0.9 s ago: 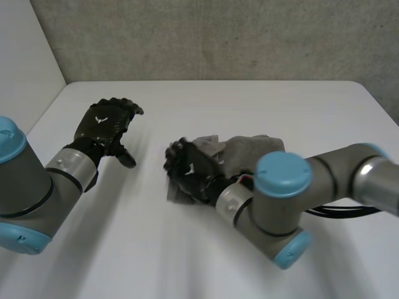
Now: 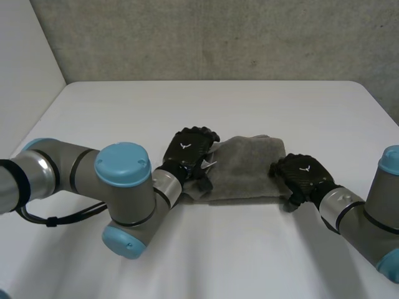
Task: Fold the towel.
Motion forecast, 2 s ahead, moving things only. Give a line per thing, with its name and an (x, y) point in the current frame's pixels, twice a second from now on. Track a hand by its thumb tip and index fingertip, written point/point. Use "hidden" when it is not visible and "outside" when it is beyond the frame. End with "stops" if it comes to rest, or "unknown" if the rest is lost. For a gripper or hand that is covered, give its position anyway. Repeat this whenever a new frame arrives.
gray towel: (231, 170) (230, 173) (241, 182) (221, 179) (205, 178)
left robot hand: (209, 188)/(218, 139) (178, 185)/(176, 137) (164, 201)/(166, 151) (138, 173)/(131, 122) (117, 151)/(104, 98)
right robot hand: (289, 207)/(272, 173) (291, 198)/(277, 173) (311, 191)/(297, 169) (235, 197)/(215, 175) (173, 202)/(150, 180)

